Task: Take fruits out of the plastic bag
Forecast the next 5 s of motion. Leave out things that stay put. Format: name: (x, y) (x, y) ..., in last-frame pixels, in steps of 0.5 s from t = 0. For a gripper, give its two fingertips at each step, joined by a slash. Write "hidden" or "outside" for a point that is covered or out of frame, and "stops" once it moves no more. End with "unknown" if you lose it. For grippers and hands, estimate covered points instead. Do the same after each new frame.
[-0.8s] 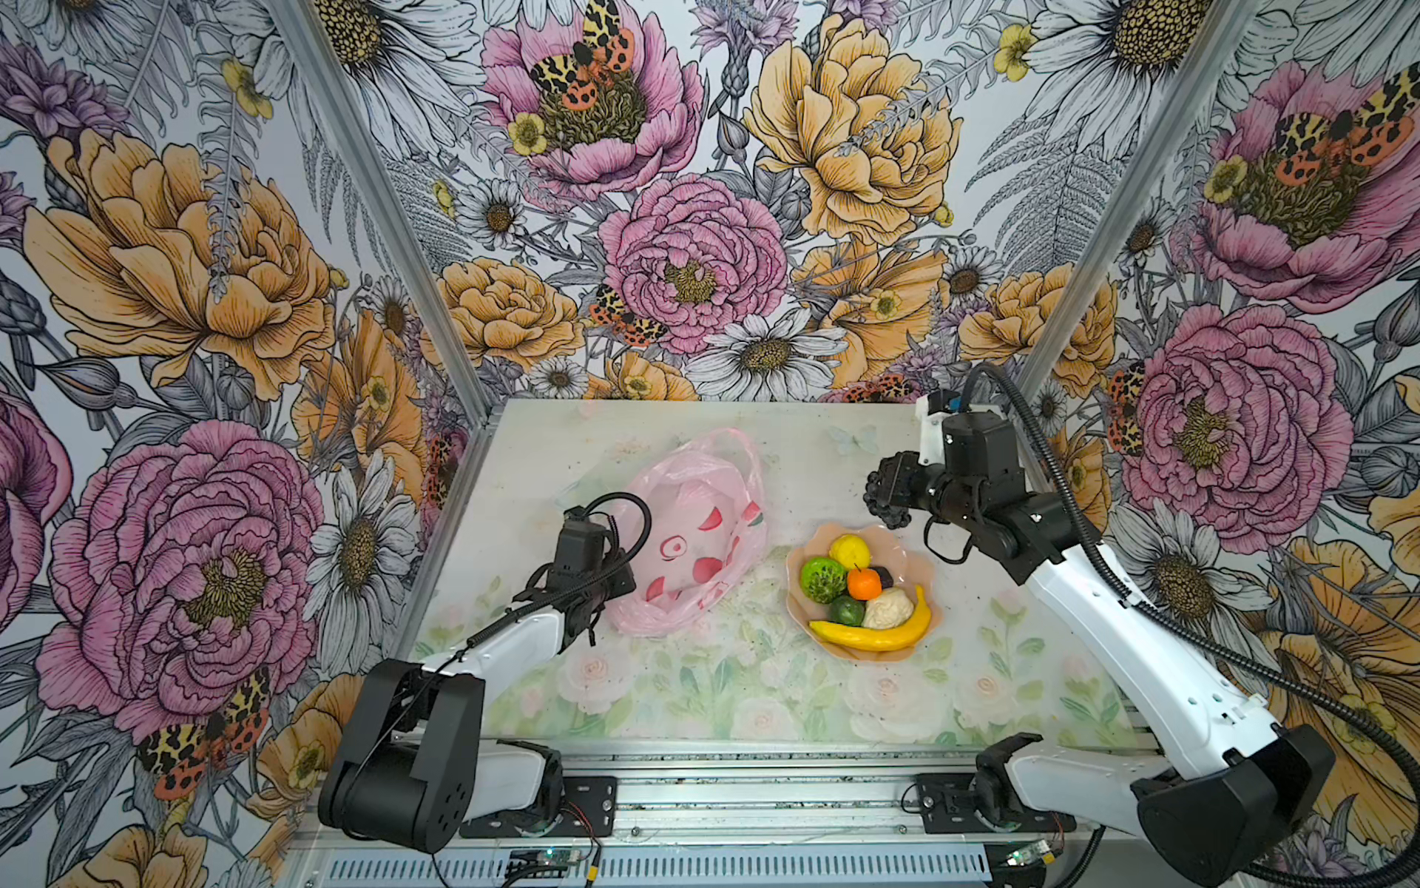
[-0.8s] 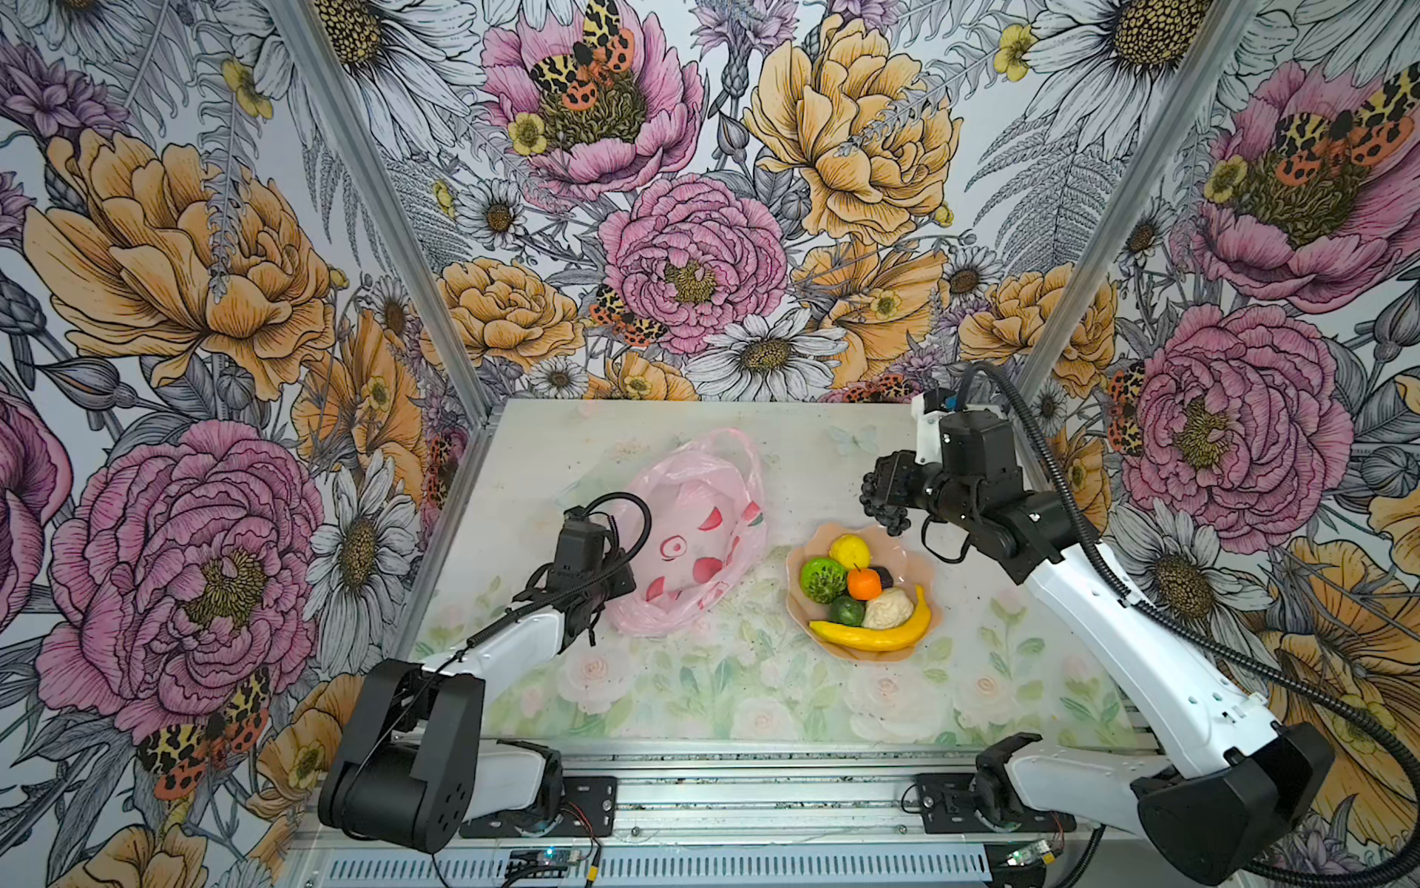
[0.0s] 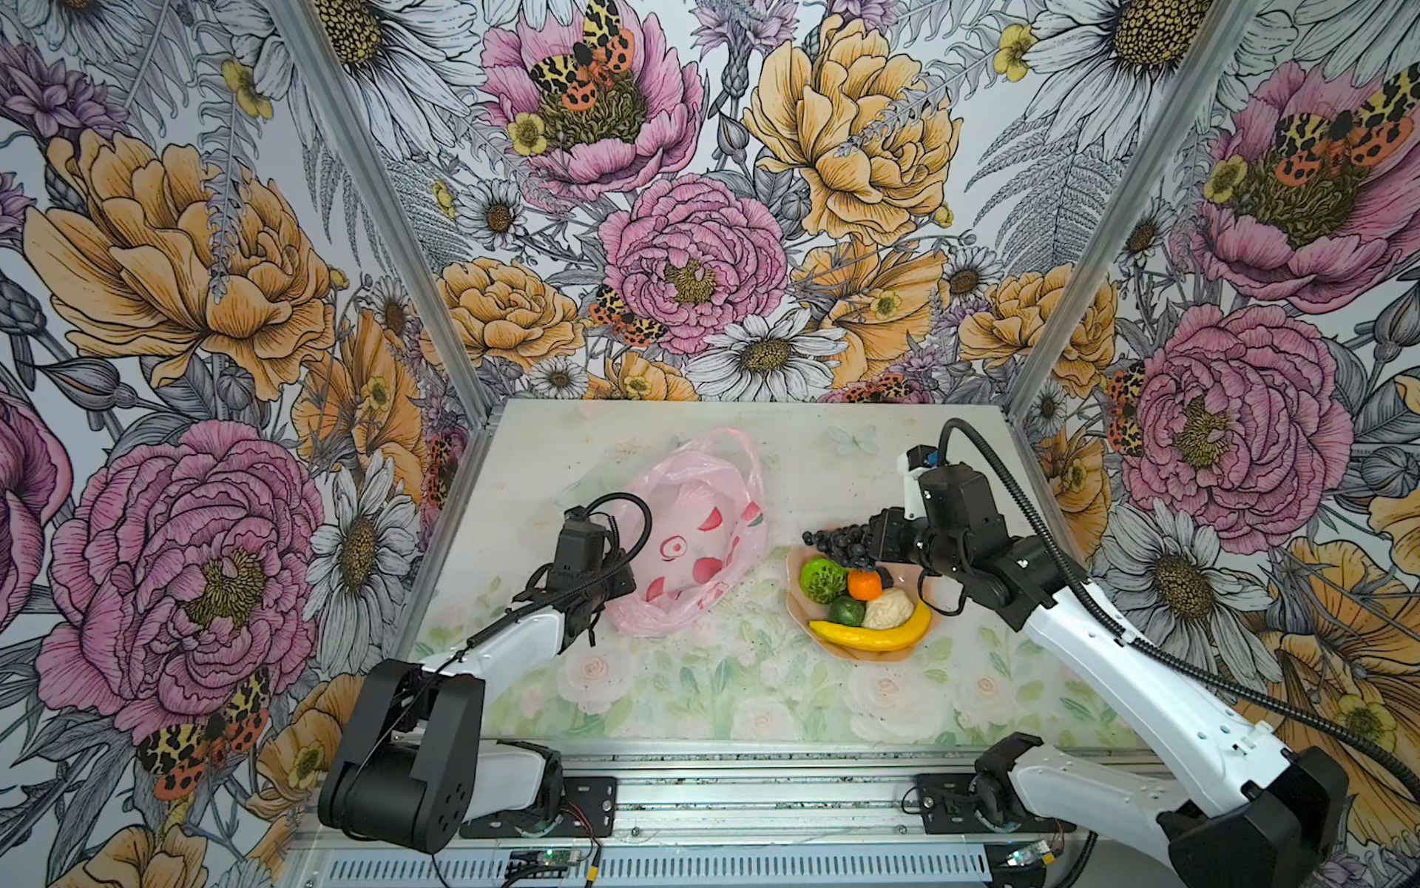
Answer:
dark grape bunch: (850, 544) (859, 549) (865, 553) (868, 553) (872, 553) (873, 553) (876, 555) (876, 555) (875, 554) (861, 551) (825, 537)
pink plastic bag: (690, 535) (690, 535) (690, 535) (690, 535) (690, 534) (717, 511) (776, 463) stops
peach-colored bowl: (859, 591) (859, 591) (859, 591) (859, 591) (859, 591) (859, 591) (859, 591) (858, 591) (855, 590) (841, 586) (808, 575)
yellow banana: (876, 633) (876, 633) (876, 633) (876, 633) (876, 633) (876, 633) (876, 633) (876, 633) (872, 634) (854, 630) (816, 615)
bumpy light green fruit: (821, 579) (821, 579) (821, 579) (822, 579) (823, 577) (823, 577) (823, 577) (823, 577) (821, 576) (808, 568) (777, 555)
small orange fruit: (863, 584) (863, 584) (859, 588) (859, 588) (861, 586) (861, 586) (861, 586) (861, 586) (859, 585) (843, 579) (810, 566)
dark green lime: (845, 610) (845, 610) (845, 610) (845, 610) (845, 610) (845, 610) (845, 610) (845, 610) (843, 609) (825, 602) (792, 588)
beige fruit: (887, 610) (887, 610) (887, 610) (887, 610) (887, 610) (887, 610) (887, 610) (887, 610) (883, 610) (865, 608) (832, 593)
robot's left gripper: (618, 566)/(618, 566) (618, 567)/(619, 567) (619, 568)/(620, 568) (619, 568)/(620, 568) (619, 568)/(620, 568) (644, 536)/(645, 536) (709, 458)/(713, 458) (699, 456)/(734, 455) (677, 446)/(726, 441) (653, 456)/(704, 448) (620, 478)/(670, 464)
robot's right gripper: (872, 522)/(873, 522) (920, 558)/(921, 558) (930, 573)/(932, 573) (939, 570)/(941, 571) (929, 566)/(945, 570) (925, 538)/(971, 552) (918, 556)/(969, 583) (907, 586)/(956, 614) (893, 589)/(939, 617) (871, 591)/(912, 612) (839, 578)/(879, 594)

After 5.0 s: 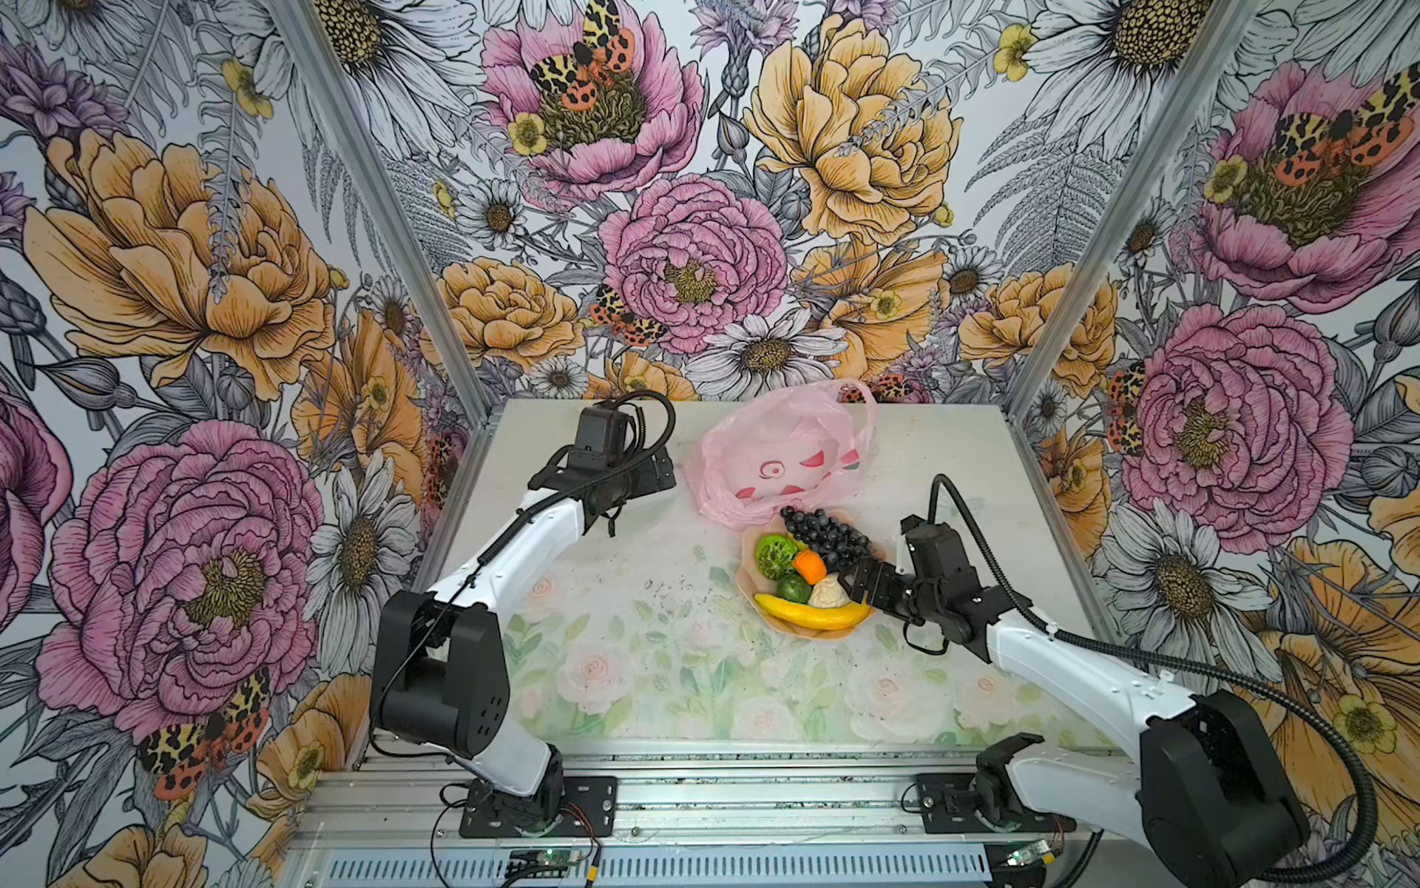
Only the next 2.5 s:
dark grape bunch: (825, 537) (794, 528) stops
peach-colored bowl: (808, 575) (779, 566) stops
yellow banana: (816, 615) (788, 604) stops
bumpy light green fruit: (777, 555) (745, 546) stops
small orange fruit: (810, 566) (779, 557) stops
dark green lime: (792, 588) (763, 579) stops
beige fruit: (832, 593) (803, 582) stops
robot's left gripper: (620, 478)/(670, 464) (599, 490)/(649, 472) (575, 508)/(626, 486) (511, 536)/(567, 511) (540, 531)/(597, 527) (531, 516)/(585, 510)
robot's right gripper: (839, 578)/(879, 594) (809, 567)/(849, 580) (846, 551)/(892, 566) (955, 537)/(1013, 562) (947, 536)/(1004, 551) (923, 522)/(978, 528)

